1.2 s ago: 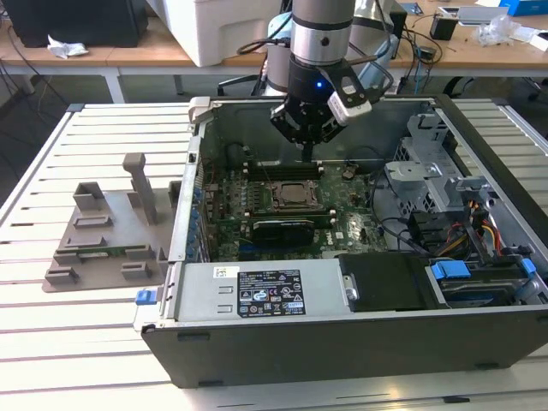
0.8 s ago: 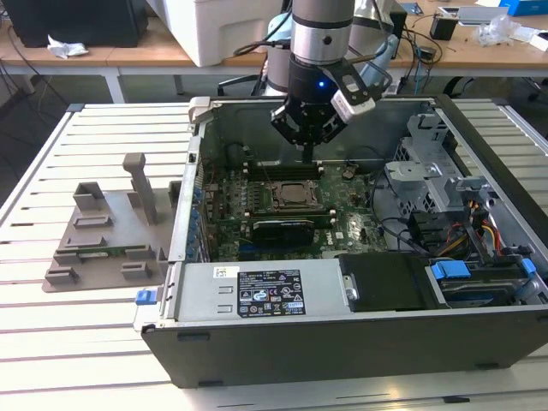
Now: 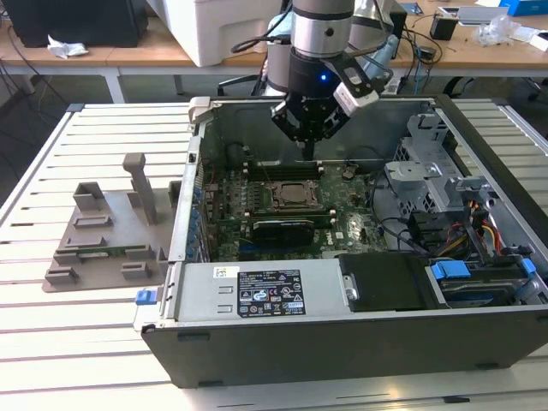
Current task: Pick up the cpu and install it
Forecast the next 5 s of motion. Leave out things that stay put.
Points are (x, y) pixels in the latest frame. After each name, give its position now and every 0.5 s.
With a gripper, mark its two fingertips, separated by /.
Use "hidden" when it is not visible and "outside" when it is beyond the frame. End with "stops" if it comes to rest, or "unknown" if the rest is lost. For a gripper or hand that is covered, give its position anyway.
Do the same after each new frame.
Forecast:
thin metal CPU socket lever: (266, 173) (266, 173) (266, 173) (266, 173) (266, 173) (267, 173) (269, 171) (283, 172) (289, 173) stops
gripper: (303, 157)/(303, 157) (304, 148)/(304, 148) (292, 149)/(292, 149) (274, 149)/(274, 149) (253, 151)/(253, 151) (245, 156)/(245, 156) (257, 156)/(256, 156) (271, 157)/(271, 157) (273, 154)/(273, 154) (274, 157)/(274, 157) (275, 163)/(274, 163)

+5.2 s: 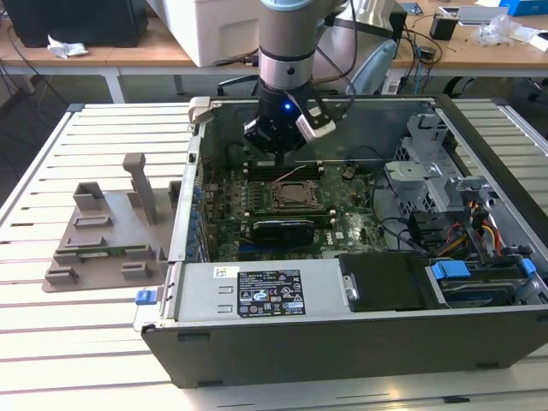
gripper: (275, 165)/(275, 165) (279, 170)/(279, 170) (287, 173)/(287, 173) (292, 176)/(292, 176) (293, 177)/(293, 177) (295, 178)/(294, 178) (295, 179)/(295, 179) (297, 180)/(296, 180) (299, 178)/(299, 178) (299, 176)/(299, 176) (300, 182)/(300, 182)

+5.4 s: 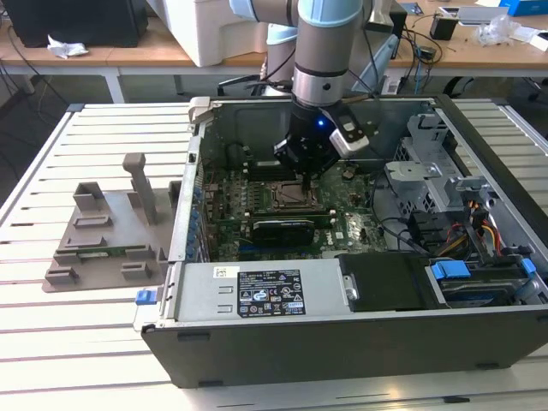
gripper: (301, 188)/(301, 188) (302, 188)/(302, 188) (304, 172)/(304, 172) (304, 171)/(304, 171) (304, 171)/(304, 171) (305, 180)/(304, 180) (305, 188)/(305, 188) (299, 191)/(299, 191) (278, 198)/(278, 198) (269, 204)/(269, 204) (269, 209)/(269, 209)

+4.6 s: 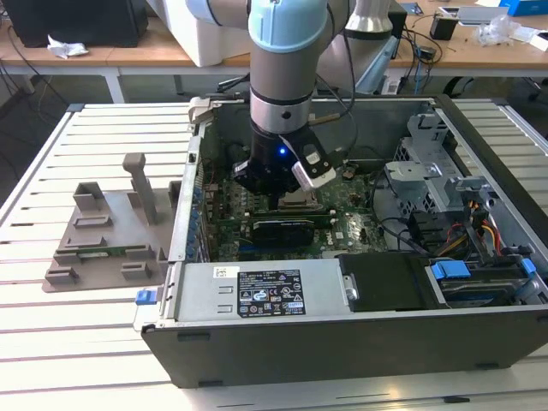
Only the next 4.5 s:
gripper: (269, 205)/(269, 205) (269, 210)/(268, 210) (267, 210)/(266, 210) (266, 208)/(266, 208) (266, 205)/(265, 205) (266, 199)/(266, 199) (277, 196)/(277, 196) (286, 196)/(286, 196) (292, 193)/(292, 193) (293, 182)/(293, 182)

